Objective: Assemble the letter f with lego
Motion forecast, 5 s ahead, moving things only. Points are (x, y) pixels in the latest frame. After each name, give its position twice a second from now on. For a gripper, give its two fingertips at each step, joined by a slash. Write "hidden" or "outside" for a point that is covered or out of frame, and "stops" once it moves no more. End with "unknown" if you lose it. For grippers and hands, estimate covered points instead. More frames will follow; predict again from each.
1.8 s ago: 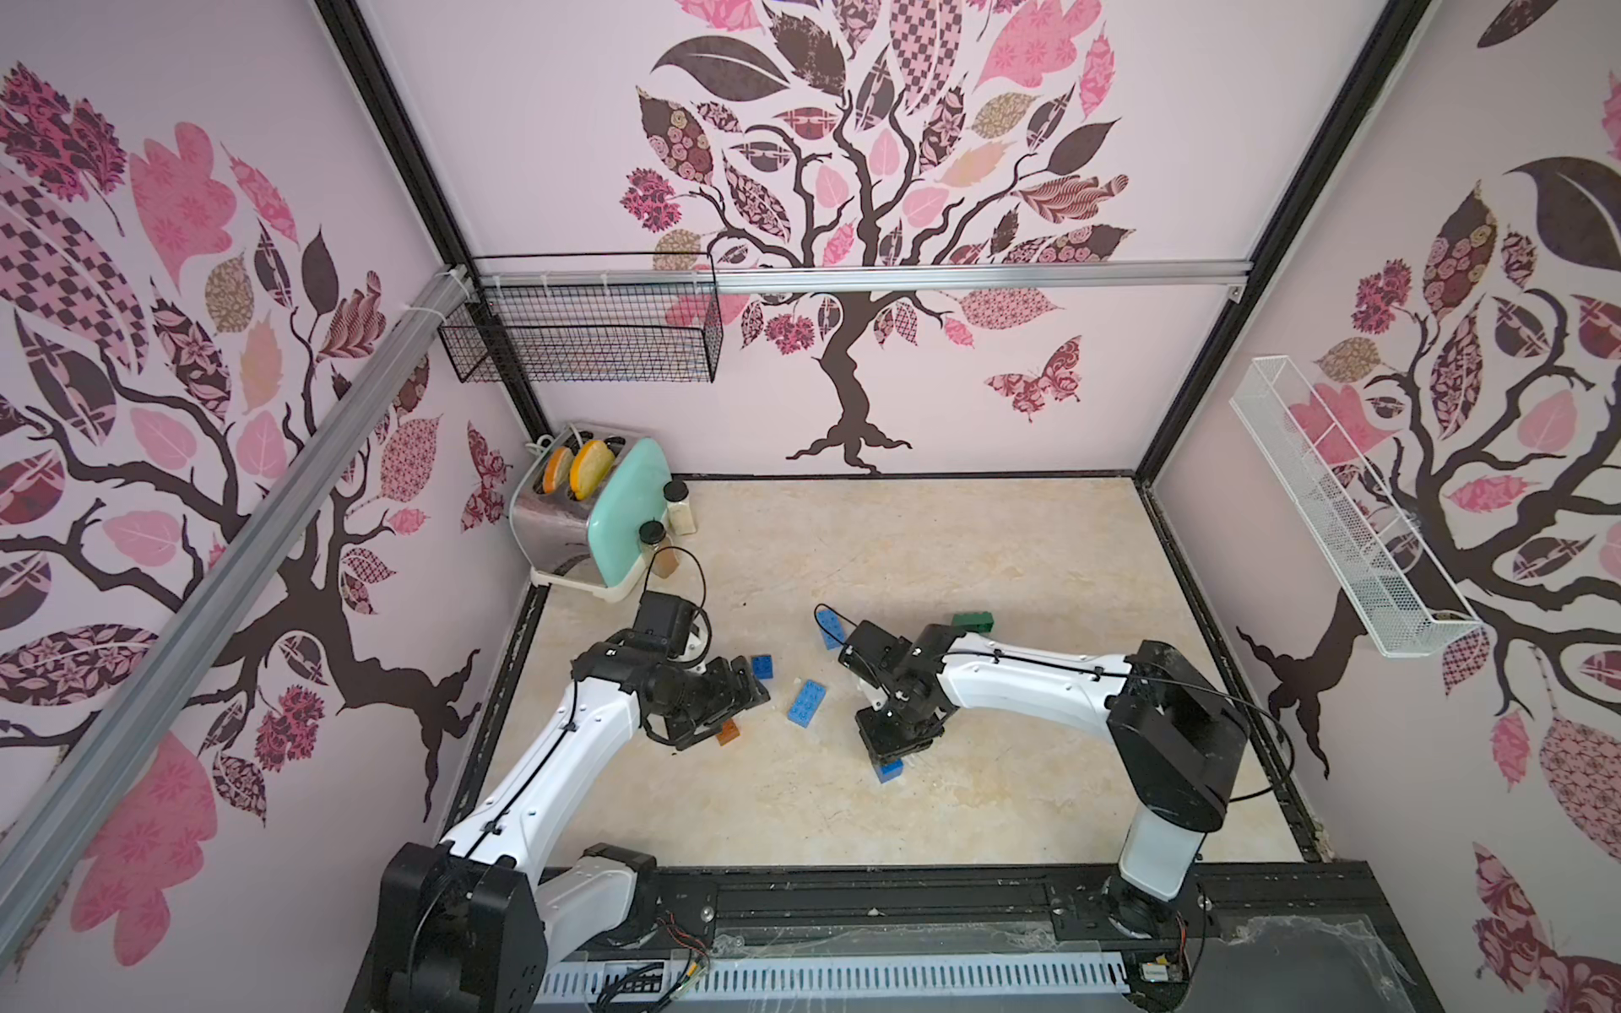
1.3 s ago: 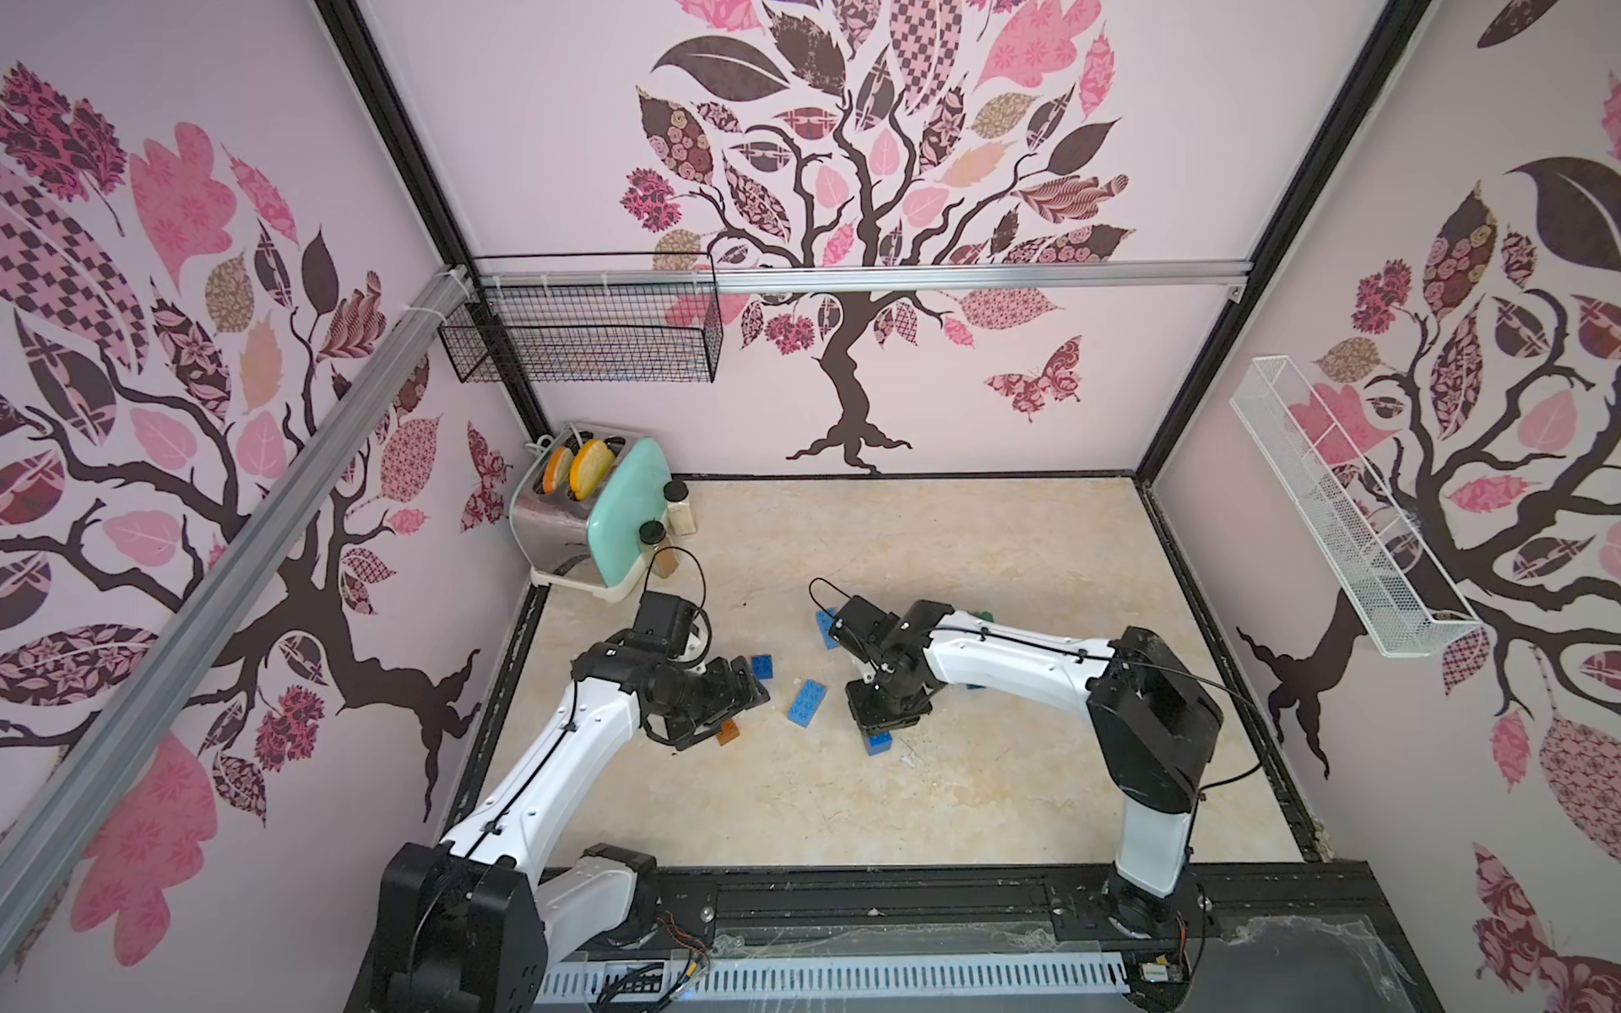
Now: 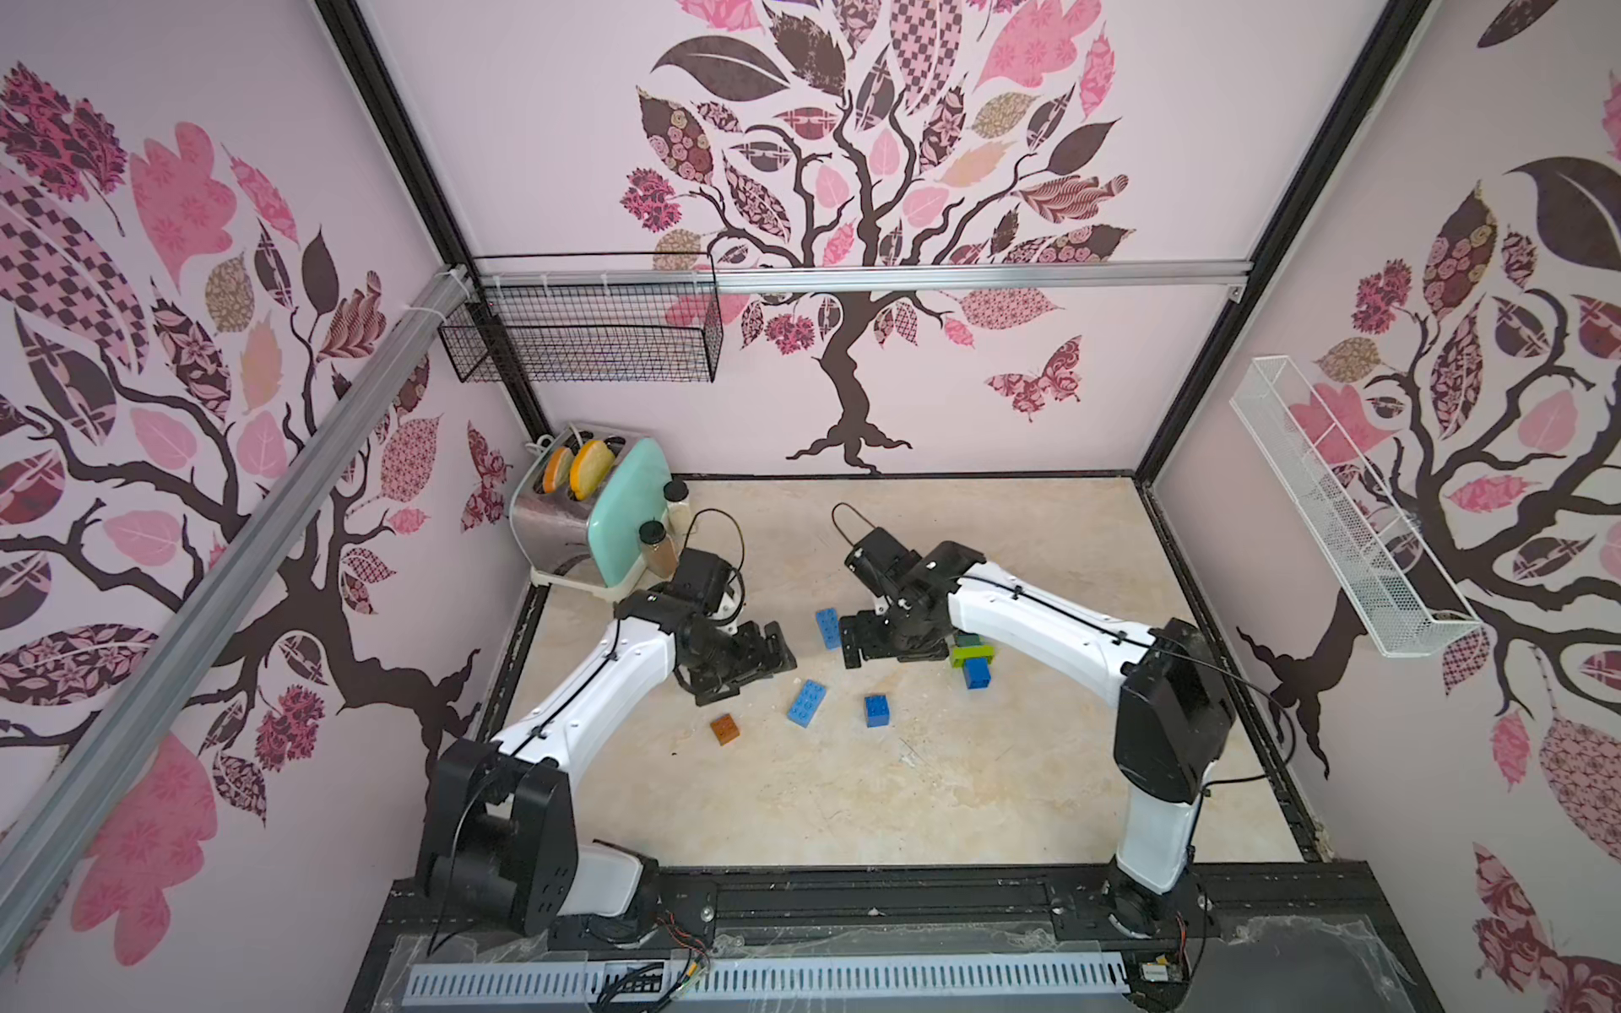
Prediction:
long light blue brick: (831, 628) (831, 628) hidden hidden hidden (851, 613) (851, 613) (850, 614) (849, 615) (858, 630) (876, 658)
robot's left gripper: (740, 689)/(794, 665) (791, 631)/(842, 610) (814, 640)/(863, 617) (860, 631)/(906, 608) (817, 648)/(868, 622) (743, 686)/(796, 655) (732, 718)/(788, 688) (727, 722)/(784, 695) (724, 725)/(781, 698) (724, 725)/(781, 699) (738, 715)/(792, 689)
robot's right gripper: (848, 658)/(909, 653) (935, 603)/(995, 618) (955, 624)/(1017, 634) (963, 627)/(1025, 636) (945, 626)/(1006, 633) (845, 606)/(900, 606) (826, 613)/(876, 615) (824, 611)/(868, 611) (825, 604)/(863, 604) (827, 606)/(862, 604) (839, 594)/(876, 591)

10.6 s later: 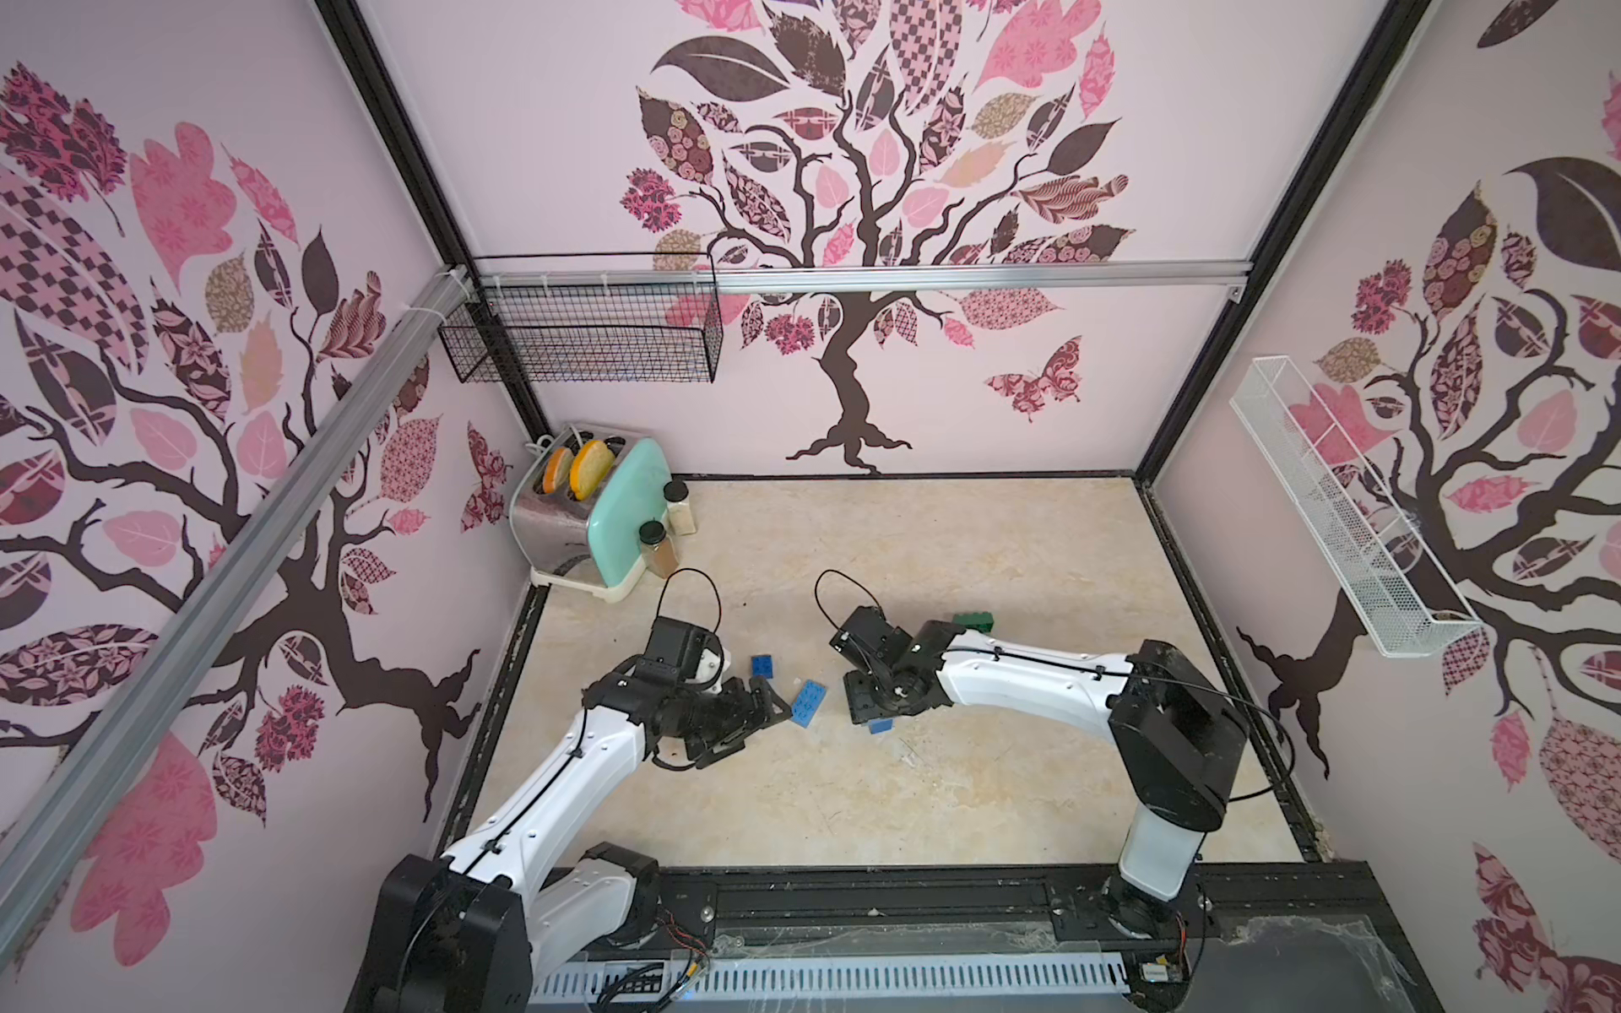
small dark blue square brick: (879, 722) (884, 699) (879, 684) (879, 676) (879, 699) hidden hidden hidden hidden hidden hidden
long light blue brick: (879, 714) (884, 691) (879, 676) (879, 676) (879, 719) (877, 721) hidden hidden hidden hidden hidden
robot's right gripper: (855, 705)/(893, 697) (861, 681)/(900, 676) (857, 664)/(896, 663) (854, 664)/(898, 662) (852, 662)/(899, 660) (865, 707)/(911, 700) (850, 724)/(907, 718) stops

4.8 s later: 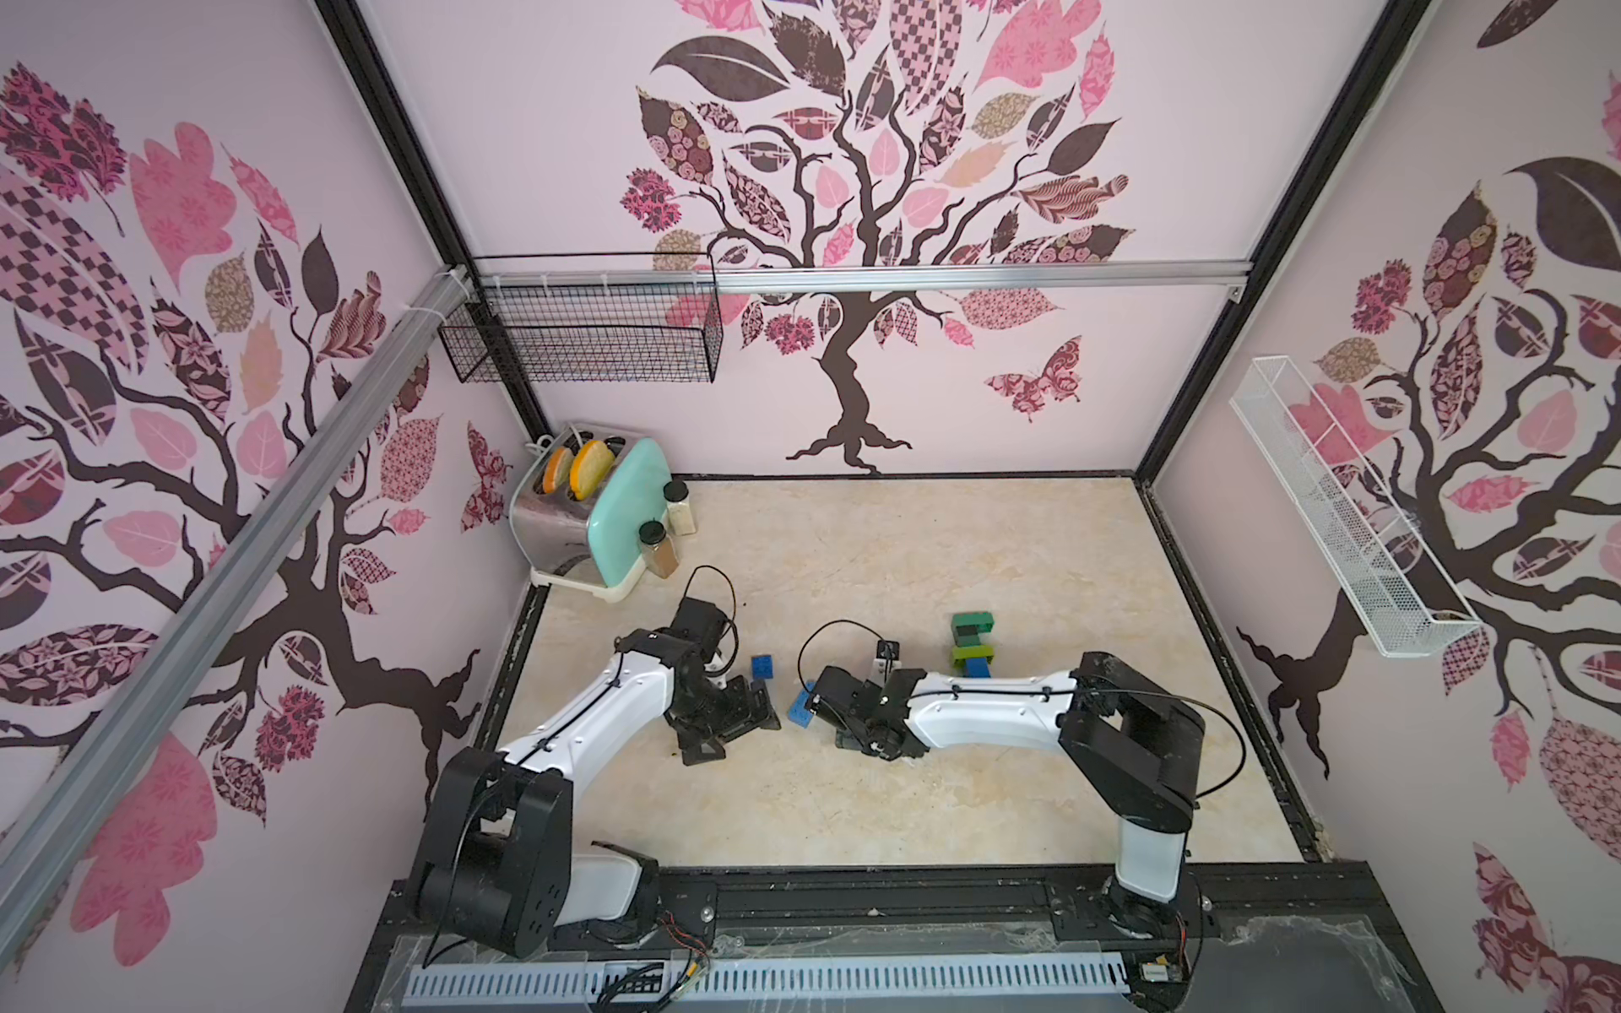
long light blue brick: hidden hidden hidden hidden (908, 717) (907, 733) (904, 742) (907, 750) (905, 741) stops
robot's left gripper: (725, 754)/(778, 727) (725, 756)/(778, 729) (723, 754)/(776, 727) (728, 738)/(778, 711) (738, 736)/(786, 709) stops
robot's right gripper: (853, 723)/(901, 729) (860, 721)/(900, 726) (853, 721)/(895, 720) (873, 685)/(915, 683) (884, 736)/(926, 732) (881, 745)/(924, 746) (881, 753)/(924, 753) (883, 760)/(927, 761) (879, 751)/(925, 752) (876, 739)/(923, 741) (870, 699)/(923, 697)

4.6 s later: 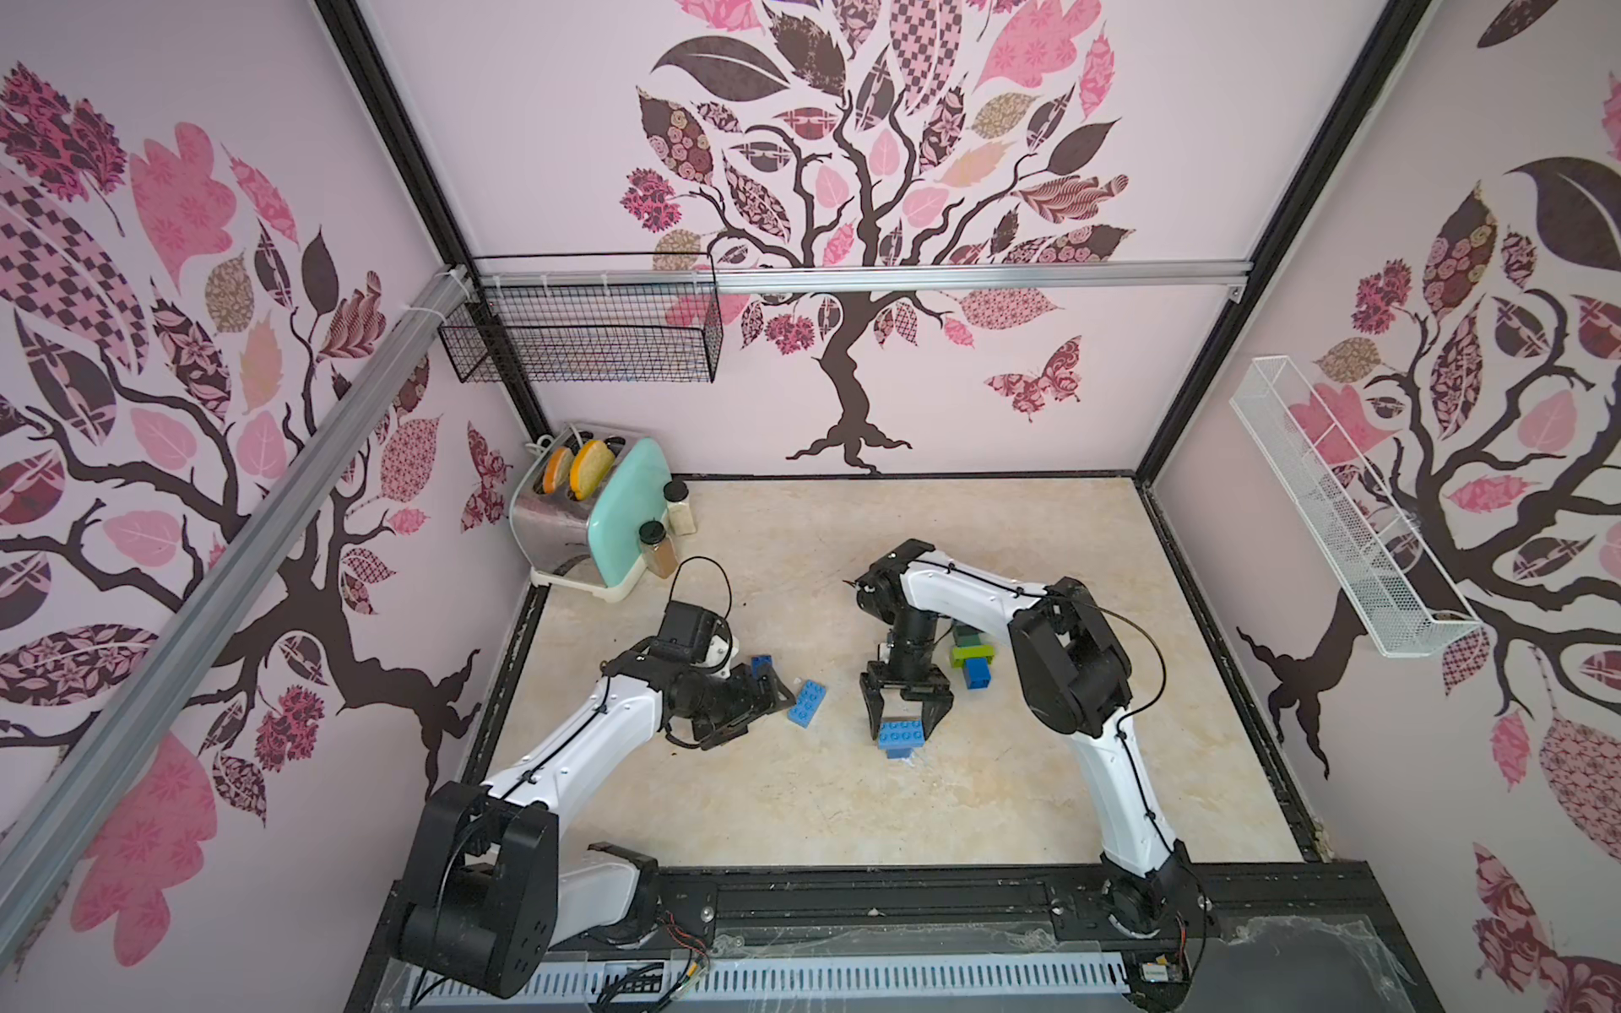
small orange square brick: hidden hidden (724, 729) (724, 729) (724, 729) (767, 704) (809, 679) (848, 658) stops
robot's left gripper: (747, 729)/(793, 702) (739, 733)/(787, 706) (691, 718)/(743, 682) (724, 674)/(767, 636) (702, 725)/(746, 683) (730, 727)/(771, 685) (781, 688)/(823, 653) (836, 663)/(879, 633) (747, 649)/(799, 615) (719, 716)/(776, 684) (716, 727)/(774, 696)
robot's right gripper: (875, 737)/(923, 738) (867, 678)/(923, 673) (831, 653)/(892, 633) (855, 660)/(916, 646) (867, 659)/(928, 649) (867, 656)/(927, 647) (881, 656)/(940, 650) (895, 645)/(954, 644) (855, 651)/(911, 642) (831, 660)/(870, 650) (826, 660)/(857, 651)

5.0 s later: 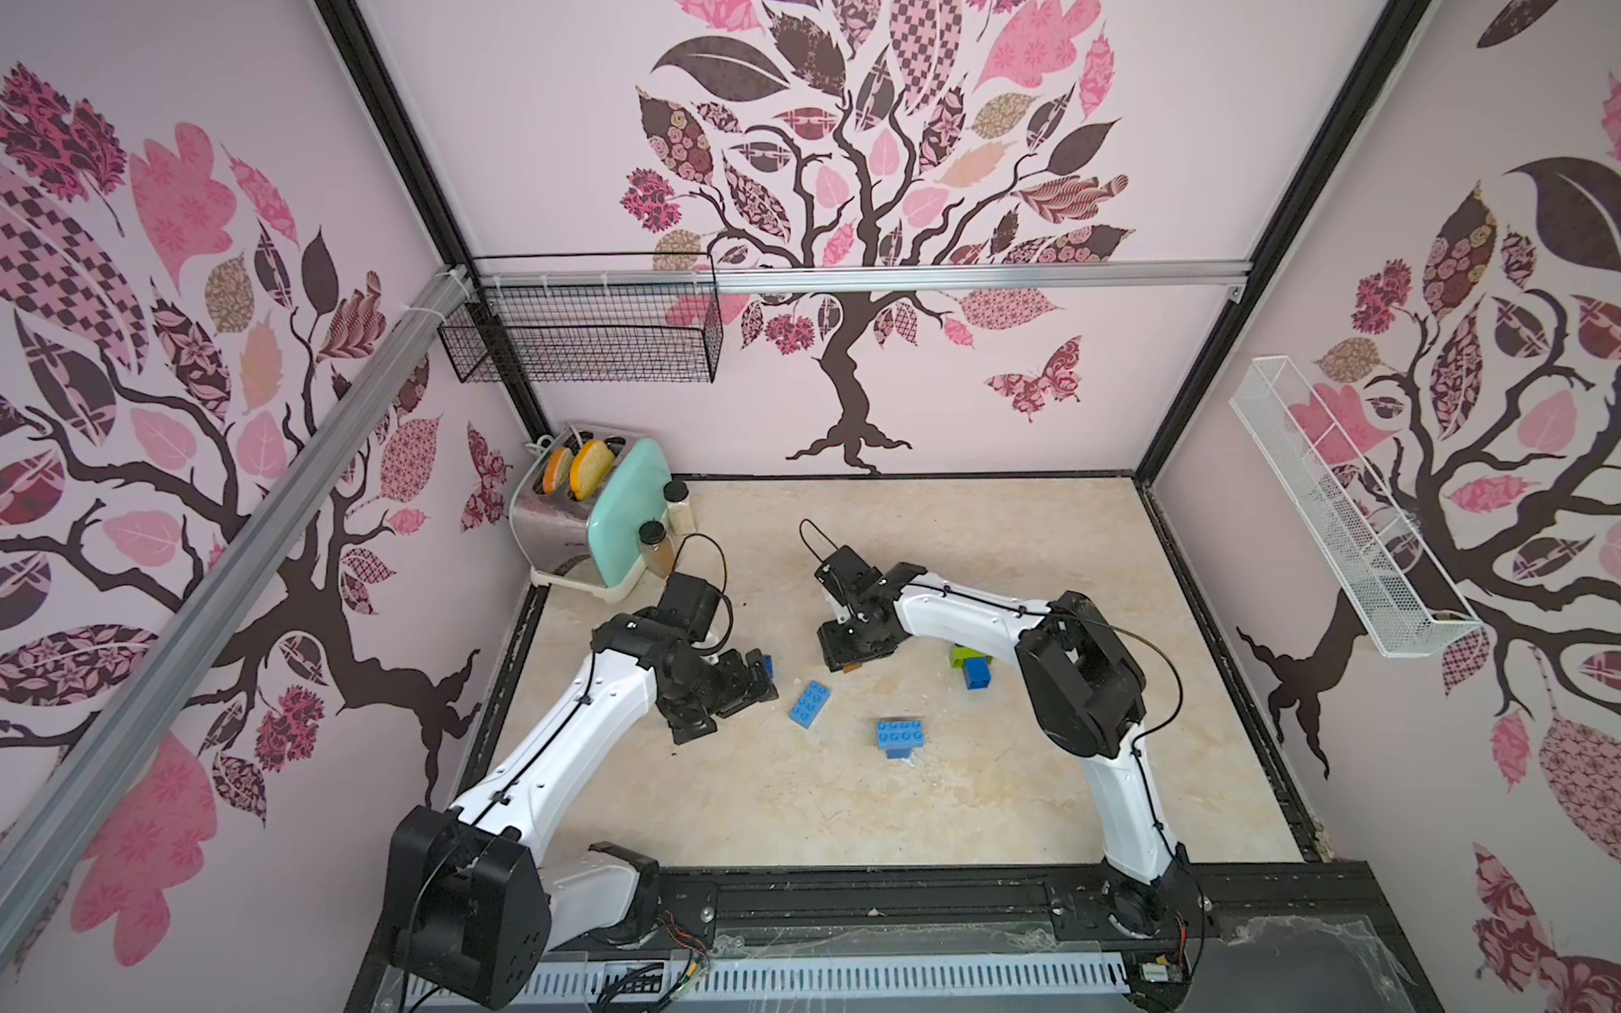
small orange square brick: (848, 658) (848, 658) (848, 658) (848, 658) (859, 660) (874, 681) (899, 714) (904, 727) (899, 732) hidden hidden
robot's right gripper: (826, 660)/(857, 651) (829, 655)/(854, 648) (833, 657)/(855, 651) (836, 657)/(853, 652) (844, 644)/(861, 639) (860, 674)/(879, 671) (885, 706)/(905, 705) (889, 717)/(910, 717) stops

